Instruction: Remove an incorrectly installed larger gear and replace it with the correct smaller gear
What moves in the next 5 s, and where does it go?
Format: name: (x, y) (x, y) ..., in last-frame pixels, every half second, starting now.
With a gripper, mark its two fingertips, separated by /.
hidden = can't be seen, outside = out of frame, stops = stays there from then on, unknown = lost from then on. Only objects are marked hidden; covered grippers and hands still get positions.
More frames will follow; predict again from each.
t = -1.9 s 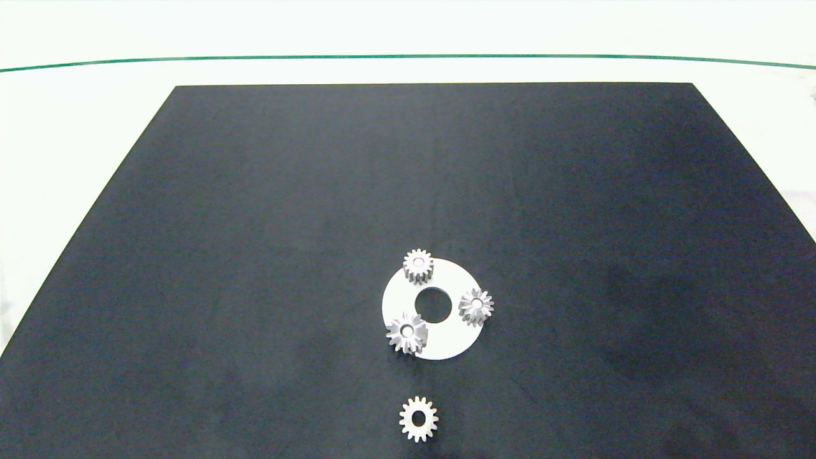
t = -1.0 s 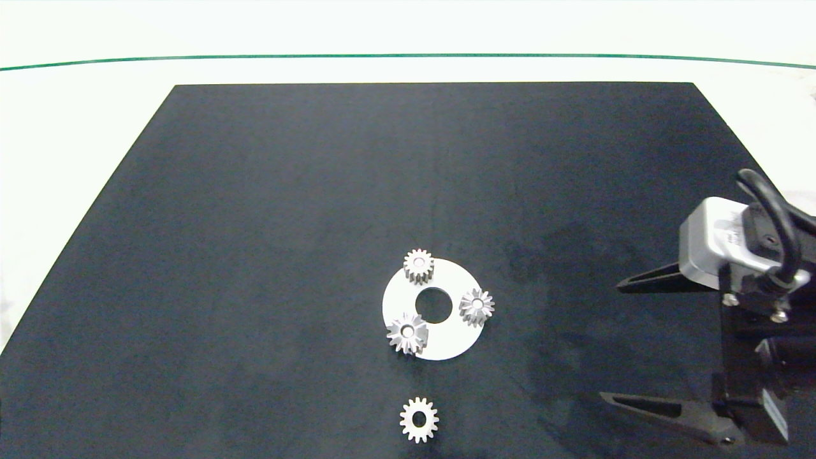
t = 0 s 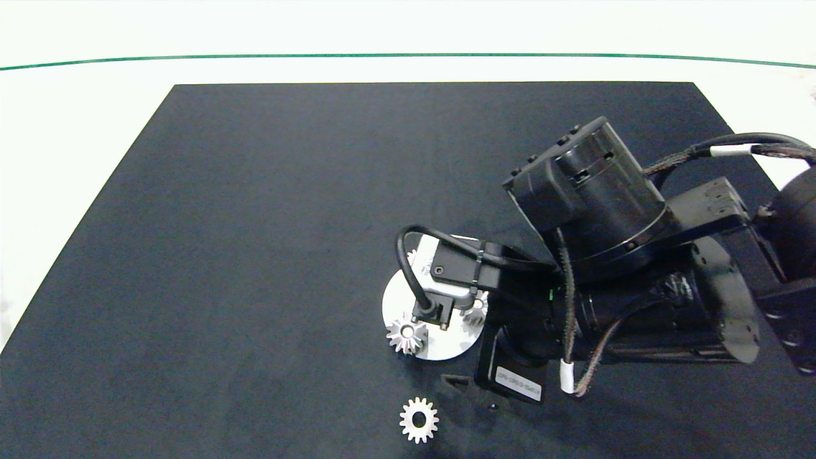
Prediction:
larger silver gear: (407, 334) (407, 334) (407, 334) hidden hidden hidden hidden hidden hidden (408, 320) (449, 290)
robot's right gripper: (450, 372)/(473, 277) (411, 380)/(433, 292) (379, 358)/(406, 280) (376, 360)/(400, 289) (384, 356)/(403, 298) (389, 347)/(404, 301) (393, 344)/(404, 309) (396, 341)/(404, 316) (394, 339)/(402, 315) (391, 333)/(400, 307) (422, 301)/(431, 275)

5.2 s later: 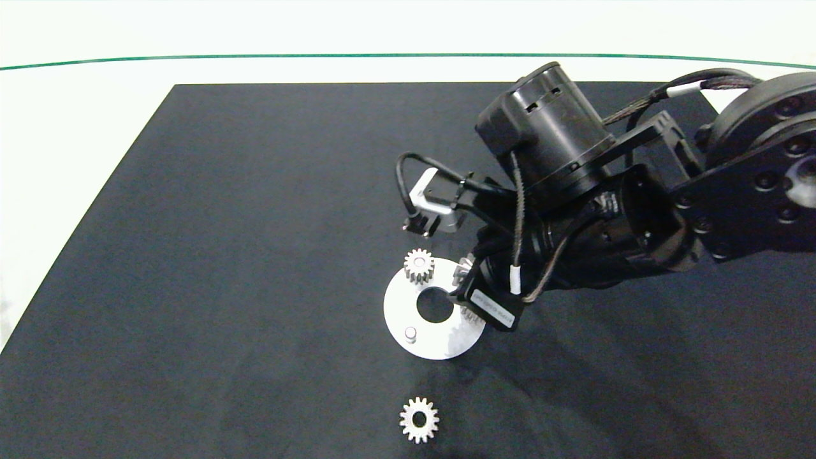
larger silver gear: (473, 272) (563, 257) hidden hidden hidden (667, 279) stops
robot's left gripper: outside outside outside outside outside outside outside outside outside (136, 429)/outside (227, 342)/outside
robot's right gripper: (454, 283)/(466, 260) (544, 263)/(559, 246) (602, 251)/(622, 241) (637, 250)/(658, 243) (648, 264)/(669, 257) (633, 275)/(700, 254) (667, 266)/(744, 244) (752, 261)/outside (807, 253)/outside stops

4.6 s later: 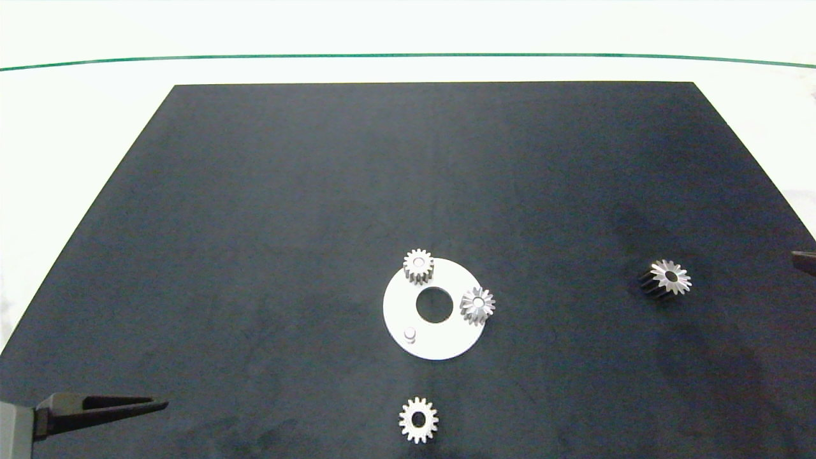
robot's left gripper: (152, 418)/outside (239, 335)/(267, 445) (276, 374)/outside (319, 386)/outside (369, 388)/outside (393, 394)/outside (405, 389)/outside (407, 383)/outside (411, 385)/outside (414, 392)/outside (414, 397)/(439, 454)

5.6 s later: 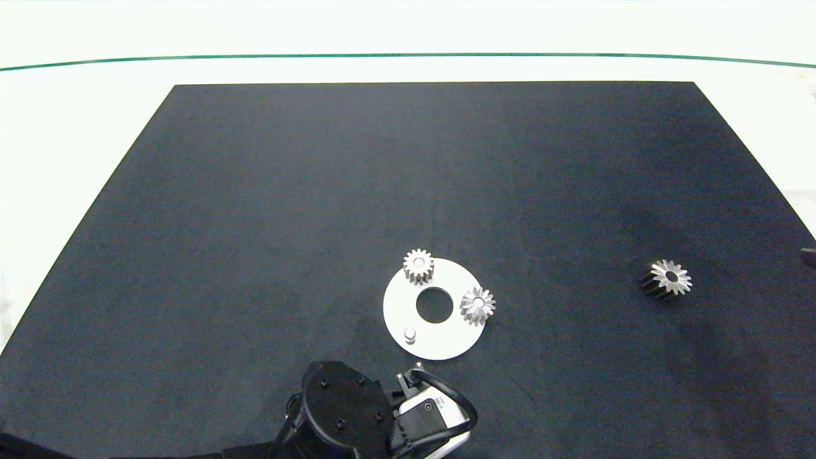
robot's left gripper: (415, 403)/(432, 442) (417, 410)/(429, 436) (419, 415)/(425, 428) (421, 412)/(426, 424) (414, 423)/(419, 436) (418, 419)/(424, 432) (415, 425)/(420, 439) (399, 382)/outside (403, 389)/outside (408, 395)/outside (413, 400)/outside

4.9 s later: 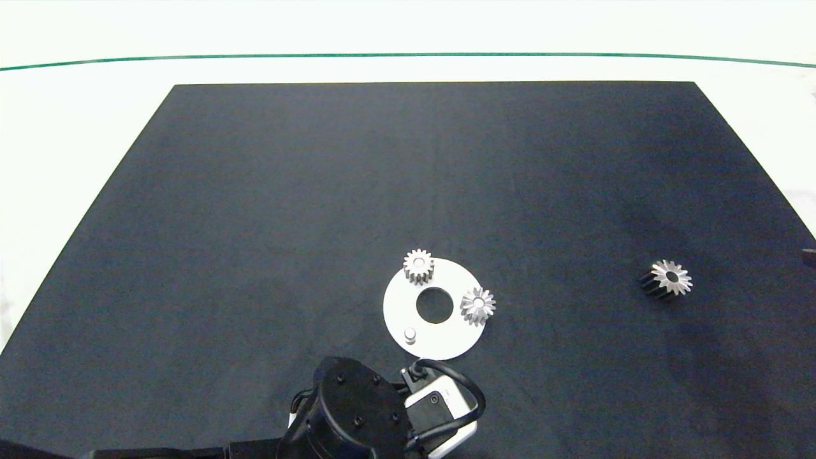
robot's left gripper: (413, 398)/outside (414, 405)/outside (417, 414)/(436, 456) (419, 423)/(432, 450) (422, 428)/(429, 444) (424, 430)/(431, 446) (431, 420)/(439, 436) (424, 373)/(433, 387) (420, 328)/(429, 340) (420, 328)/(429, 339) (413, 327)/(421, 338)

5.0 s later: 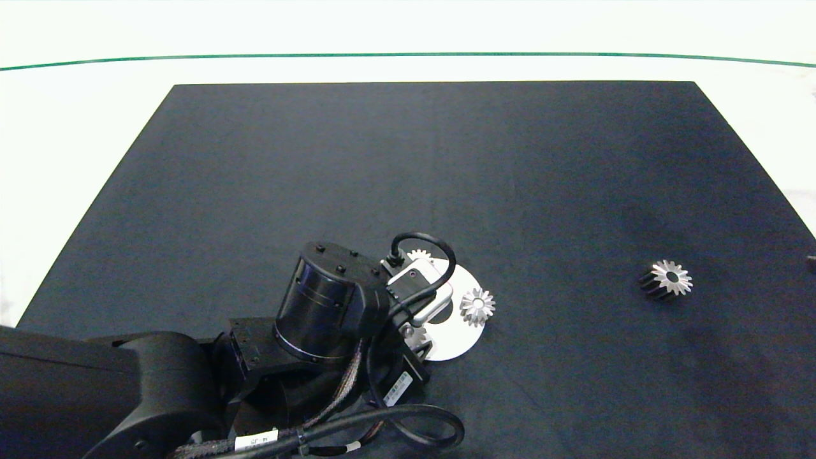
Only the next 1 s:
robot's left gripper: (413, 327)/(421, 338) (393, 311)/(442, 378) (394, 312)/(443, 380)

